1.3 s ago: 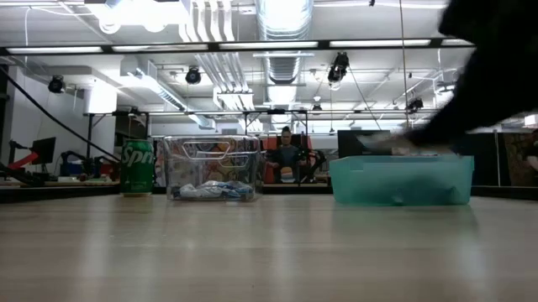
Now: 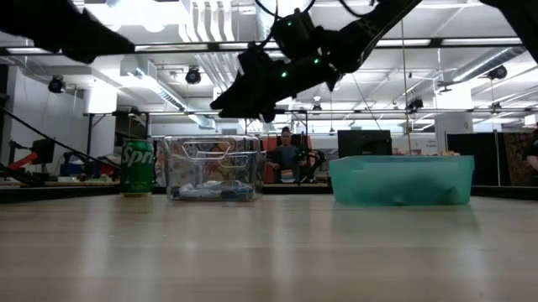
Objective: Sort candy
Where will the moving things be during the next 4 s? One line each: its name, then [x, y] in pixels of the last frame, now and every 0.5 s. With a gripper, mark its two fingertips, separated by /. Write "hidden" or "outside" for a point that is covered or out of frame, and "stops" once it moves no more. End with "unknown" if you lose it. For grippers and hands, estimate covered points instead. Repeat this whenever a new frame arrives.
robot's left gripper: [132, 45]/[127, 42] [120, 61]/[116, 57] [120, 50]/[117, 46] [132, 80]/[131, 77] [133, 96]/[134, 94] [135, 99]/[136, 98] stops
robot's right gripper: [215, 105]/[222, 113] [281, 54]/[277, 65] [383, 29]/[372, 42] [430, 62]/[415, 71] [436, 87]/[421, 92] stops

